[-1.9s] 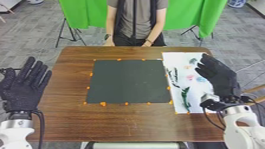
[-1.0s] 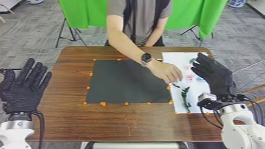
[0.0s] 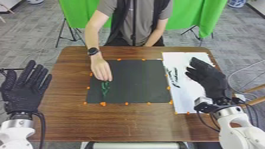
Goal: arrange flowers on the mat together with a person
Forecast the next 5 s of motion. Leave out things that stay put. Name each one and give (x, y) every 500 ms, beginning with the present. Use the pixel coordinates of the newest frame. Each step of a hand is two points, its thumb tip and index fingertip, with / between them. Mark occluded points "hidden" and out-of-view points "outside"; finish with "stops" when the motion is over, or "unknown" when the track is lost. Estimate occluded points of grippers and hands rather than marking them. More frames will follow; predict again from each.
olive three-branched sprig: hidden hidden hidden hidden hidden (217, 98) (217, 98) (217, 98) (216, 98) (207, 96) (171, 84)
left robot hand: (11, 71)/(33, 62) (14, 72)/(35, 64) (10, 74)/(31, 66) (7, 74)/(29, 66) (3, 73)/(26, 65) (5, 74)/(27, 66) (8, 75)/(30, 67) (12, 77)/(33, 69) (19, 79)/(38, 72) (23, 81)/(42, 73) (28, 80)/(46, 73)
right robot hand: (186, 73)/(187, 68) (182, 73)/(183, 68) (179, 71)/(180, 66) (179, 71)/(181, 66) (190, 71)/(193, 64) (210, 87)/(219, 77) (216, 95)/(226, 87) (221, 99)/(230, 91) (220, 101)/(226, 96) (211, 98)/(214, 95) (177, 85)/(179, 82)
person's hand with wristwatch: (109, 77)/(111, 81) (108, 83)/(109, 87) (107, 78)/(109, 82) (103, 54)/(104, 58) (111, 46)/(108, 48) outside outside outside outside outside outside

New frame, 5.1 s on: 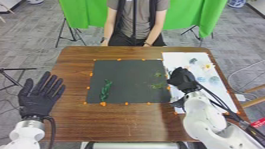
olive three-branched sprig: (161, 81) (137, 85) (128, 88) (126, 90) (125, 92) (126, 91) stops
left robot hand: (29, 80)/(48, 73) (39, 78)/(56, 72) (42, 79)/(59, 73) (42, 80)/(59, 74) (43, 81)/(59, 76) (42, 81)/(58, 75) (43, 81)/(59, 76) (42, 81)/(58, 76) (31, 79)/(48, 73) (19, 77)/(38, 70) (15, 77)/(34, 70)
right robot hand: (168, 82)/(170, 79) (141, 84)/(143, 81) (132, 88)/(135, 84) (132, 93)/(135, 87) (132, 97)/(136, 90) (129, 99)/(133, 91) (126, 99)/(129, 91) (123, 99)/(129, 89) (150, 80)/(153, 72) (184, 61)/(183, 55) (196, 65)/(196, 60)

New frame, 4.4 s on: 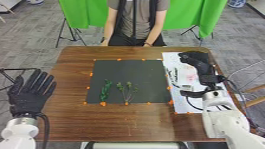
dark green forked sprig: (173, 77) (173, 77) (173, 77) (173, 77) (158, 86) (148, 91) stops
pink flower: (190, 77) (190, 77) (190, 77) (190, 77) (190, 77) (190, 77) (190, 77) (190, 77) (190, 77) (187, 78) (185, 78)
left robot hand: (20, 77)/(39, 70) (16, 77)/(35, 70) (12, 78)/(31, 69) (8, 78)/(27, 69) (12, 75)/(32, 65) (15, 73)/(35, 63) (17, 74)/(37, 64) (18, 76)/(38, 66) (23, 77)/(41, 67) (25, 78)/(43, 69) (27, 78)/(44, 70)
right robot hand: (181, 60)/(179, 54) (193, 64)/(193, 59) (206, 68)/(206, 63) (218, 72)/(220, 67) (210, 69)/(211, 65) (204, 66)/(205, 63) (200, 74)/(201, 66) (198, 84)/(198, 69) (196, 83)/(194, 71) (192, 82)/(192, 75) (189, 81)/(190, 77)
person's hand with wristwatch: outside outside outside (169, 73)/(171, 76) (156, 81)/(156, 85) (145, 81)/(146, 86) (131, 62)/(130, 66) (112, 46)/(109, 48) outside outside outside

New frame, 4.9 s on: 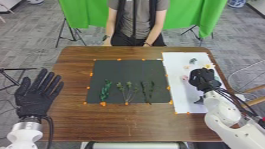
pink flower: (185, 78) (184, 77) (183, 77) (182, 79) (160, 78) (132, 79) (105, 81) (93, 83) (95, 84) hidden (101, 85)
left robot hand: (27, 78)/(44, 70) (27, 78)/(45, 70) (28, 79)/(46, 70) (25, 78)/(42, 70) (22, 78)/(40, 70) (24, 78)/(41, 69) (26, 77)/(43, 69) (29, 76)/(46, 68) (31, 75)/(48, 67) (30, 76)/(47, 68) (24, 79)/(42, 70)
right robot hand: (189, 82)/(191, 78) (185, 81)/(186, 73) (180, 80)/(181, 69) (180, 81)/(181, 77) (160, 79)/(160, 75) (132, 81)/(131, 76) (105, 83)/(102, 77) (93, 85)/(90, 78) (95, 86)/(92, 79) (97, 81)/(93, 73) (100, 63)/(96, 56)

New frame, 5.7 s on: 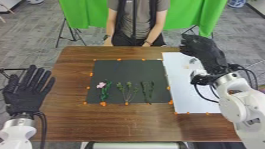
blue flower: hidden (201, 79) (201, 79) (191, 72) (150, 66) (109, 75) stops
left robot hand: (14, 76)/(33, 66) (7, 69)/(27, 59) (11, 69)/(30, 59) (13, 69)/(32, 60) (13, 70)/(32, 60) (14, 71)/(33, 61) (14, 72)/(33, 62) (14, 73)/(33, 63) (16, 74)/(34, 64) (17, 75)/(35, 65) (19, 75)/(37, 66)
right robot hand: (181, 50)/(182, 42) (194, 71)/(194, 66) (200, 72)/(200, 67) (211, 72)/(212, 67) (214, 74)/(215, 69) (206, 73)/(209, 66) (209, 76)/(214, 61) (211, 77)/(216, 61) (211, 79)/(215, 68) (210, 81)/(213, 76) (183, 74)/(185, 69)
person's hand with wristwatch: outside (116, 44)/(113, 47) (165, 61)/(165, 68) (189, 67)/(192, 74) (147, 61)/(149, 66) (108, 60)/(107, 66) (113, 47)/(110, 50) (113, 46)/(110, 48) outside outside outside

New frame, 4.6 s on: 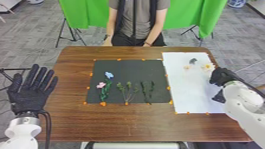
pale teal flower: hidden hidden (151, 66) (138, 74) (126, 81) (123, 82) stops
left robot hand: (18, 75)/(36, 65) (20, 75)/(37, 66) (21, 74)/(39, 65) (23, 72)/(41, 63) (25, 69)/(42, 61) (23, 69)/(40, 61) (26, 68)/(43, 60) (21, 67)/(39, 59) (14, 66)/(32, 56) (7, 65)/(25, 54) (0, 64)/(17, 51)
right robot hand: (210, 82)/(212, 77) (177, 72)/(178, 67) (152, 69)/(151, 63) (140, 76)/(138, 69) (127, 84)/(124, 76) (125, 86)/(119, 76) (126, 78)/(121, 66) (152, 51)/(149, 38) (172, 56)/(170, 46) (192, 61)/(192, 53) (212, 65)/(214, 60)

